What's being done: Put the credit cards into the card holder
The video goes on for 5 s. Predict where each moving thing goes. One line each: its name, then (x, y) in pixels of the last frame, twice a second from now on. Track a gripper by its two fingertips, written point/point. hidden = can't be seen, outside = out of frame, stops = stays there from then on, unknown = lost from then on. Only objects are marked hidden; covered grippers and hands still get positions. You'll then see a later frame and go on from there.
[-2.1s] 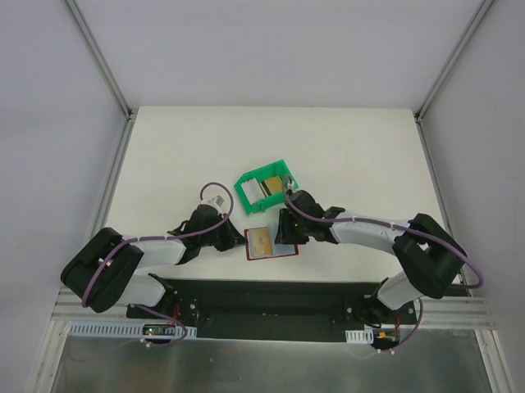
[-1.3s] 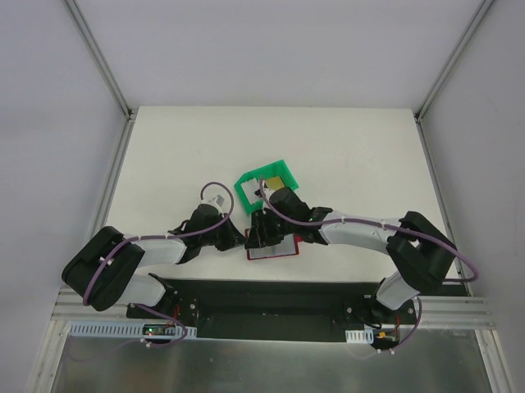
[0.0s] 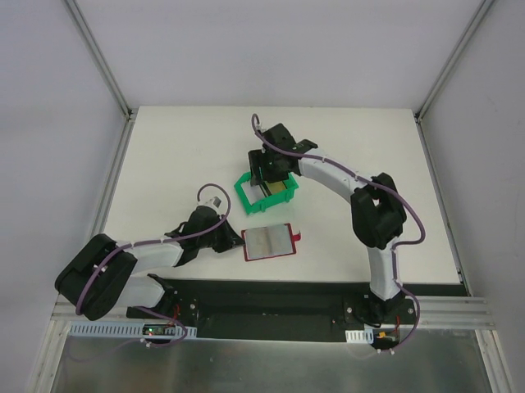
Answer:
gold credit card: (263, 188) (263, 188) (263, 189) (263, 189) (262, 189) (261, 189) (263, 183) (270, 177) (278, 201) (276, 227) (275, 237)
robot's right gripper: (252, 184)/(268, 181) (251, 183)/(266, 182) (249, 187)/(265, 186) (247, 191)/(262, 190) (249, 191)/(260, 190) (254, 188)/(257, 188) (261, 184)/(261, 184) (272, 174)/(272, 174) (280, 202)/(280, 202) (277, 236)/(277, 236) (275, 238)/(275, 238)

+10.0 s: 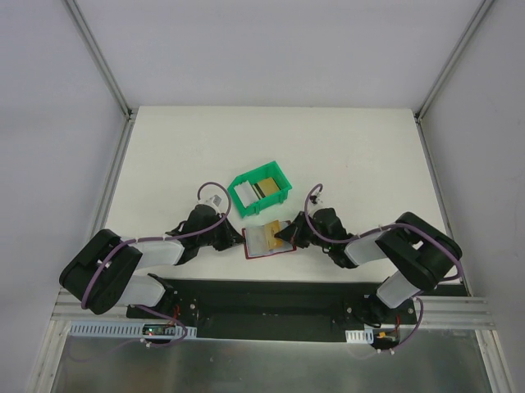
gold credit card: (273, 235) (273, 236) (273, 238) (273, 238) (274, 237) (271, 236) (268, 237) (267, 237) (263, 238) (260, 239) (256, 242)
robot's right gripper: (275, 235)/(275, 235) (274, 236)/(274, 236) (275, 238)/(275, 238) (274, 239)/(274, 239) (277, 236)/(277, 236) (272, 236)/(272, 236) (269, 238)/(270, 239) (272, 232)/(279, 233) (268, 237)/(272, 238) (262, 239)/(266, 239) (267, 230)/(278, 229)

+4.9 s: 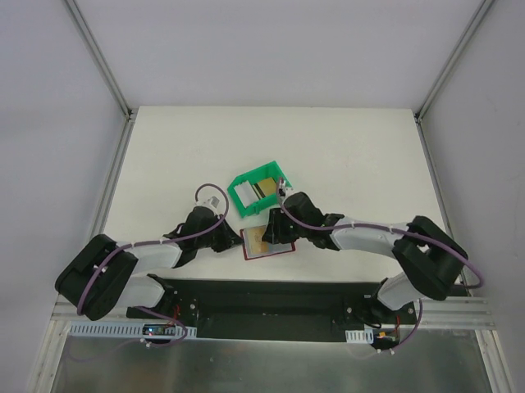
red card holder: (267, 242) (262, 246) (258, 250) (258, 250) (261, 247) (265, 248) (269, 248) stops
gold credit card: (258, 241) (251, 246) (247, 250) (247, 250) (252, 246) hidden hidden hidden hidden hidden hidden
robot's left gripper: (241, 241)/(241, 241) (234, 246)/(234, 246) (233, 247)/(233, 247) (233, 247)/(233, 247) (240, 240)/(240, 240) (259, 238)/(259, 238) (272, 240)/(275, 240) (272, 241)/(278, 241) (269, 245)/(270, 245) stops
robot's right gripper: (262, 238)/(270, 237) (282, 231)/(298, 230) (285, 239)/(291, 239) (287, 244)/(291, 245) (285, 246)/(285, 246) (284, 245)/(284, 245) (287, 244)/(287, 244) (287, 244)/(287, 244) (287, 244)/(287, 244) (278, 244)/(278, 244) (270, 245)/(277, 245)

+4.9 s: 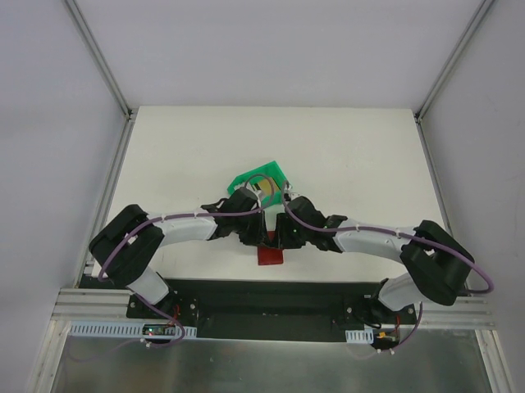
robot's left gripper: (268, 244)/(270, 244) (265, 242)/(268, 242) (258, 242)/(262, 243) (256, 244)/(262, 245) (254, 243)/(264, 246) (245, 240)/(261, 244) (250, 242)/(260, 244) stops
robot's right gripper: (270, 245)/(276, 245) (275, 233)/(282, 232) (288, 241)/(291, 241) (284, 242)/(286, 242) (278, 240)/(280, 240) (278, 241)/(280, 241) (275, 240)/(277, 241) (270, 240)/(272, 240) (268, 240)/(271, 240) stops

